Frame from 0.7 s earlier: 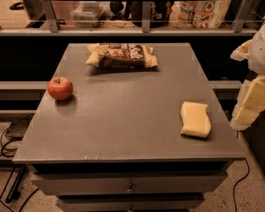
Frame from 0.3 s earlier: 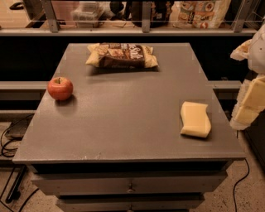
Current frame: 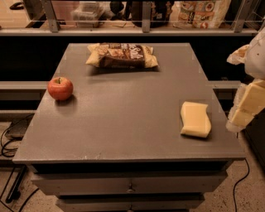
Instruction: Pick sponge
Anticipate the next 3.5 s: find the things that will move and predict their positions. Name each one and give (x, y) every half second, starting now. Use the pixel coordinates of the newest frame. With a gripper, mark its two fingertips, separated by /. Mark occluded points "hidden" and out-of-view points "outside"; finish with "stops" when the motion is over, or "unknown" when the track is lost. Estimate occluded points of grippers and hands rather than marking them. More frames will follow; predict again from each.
yellow sponge: (195, 120) (195, 120) (195, 120) (195, 120) (195, 118) (192, 108) (189, 84) (187, 64)
robot gripper: (232, 129)/(229, 60) (220, 133)/(220, 70) (208, 138)/(211, 83) (201, 141)/(207, 91) (196, 138)/(200, 104) (196, 126)/(198, 95) (195, 102)/(196, 70) (195, 83)/(194, 48)

